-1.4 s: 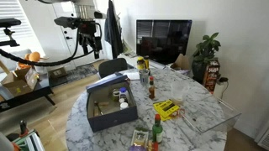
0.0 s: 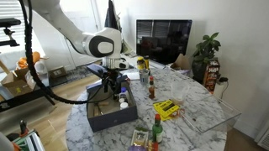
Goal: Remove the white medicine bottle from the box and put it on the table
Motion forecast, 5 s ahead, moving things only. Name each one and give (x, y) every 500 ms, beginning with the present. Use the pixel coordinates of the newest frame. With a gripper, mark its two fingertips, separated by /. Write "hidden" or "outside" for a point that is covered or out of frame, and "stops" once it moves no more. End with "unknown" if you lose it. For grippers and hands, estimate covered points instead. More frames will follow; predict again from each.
white medicine bottle: (125, 111) (125, 111) (125, 111) (125, 111) (125, 111) (126, 104) (128, 86) (133, 67) (142, 48) (146, 39) (151, 46)
gripper: (115, 99)/(106, 93) (126, 91)/(116, 88) (131, 99)/(120, 96) (128, 106)/(119, 103) (129, 107)/(121, 105) (126, 106)/(120, 104) (128, 85)/(122, 86) (132, 71)/(125, 72) (143, 47)/(136, 50) (147, 31)/(141, 35) (154, 42)/(148, 46)

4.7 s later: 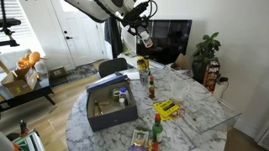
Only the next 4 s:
white medicine bottle: (146, 39) (154, 50) (156, 51) (156, 60) (156, 71) (154, 76) (154, 80) (155, 84) (155, 84)
gripper: (148, 33)/(142, 38) (156, 45)/(151, 49) (158, 46)/(154, 51) (159, 63)/(154, 66) (161, 73)/(155, 75) (158, 73)/(152, 75) (157, 77)/(151, 79) (160, 77)/(152, 79) (168, 48)/(158, 53)

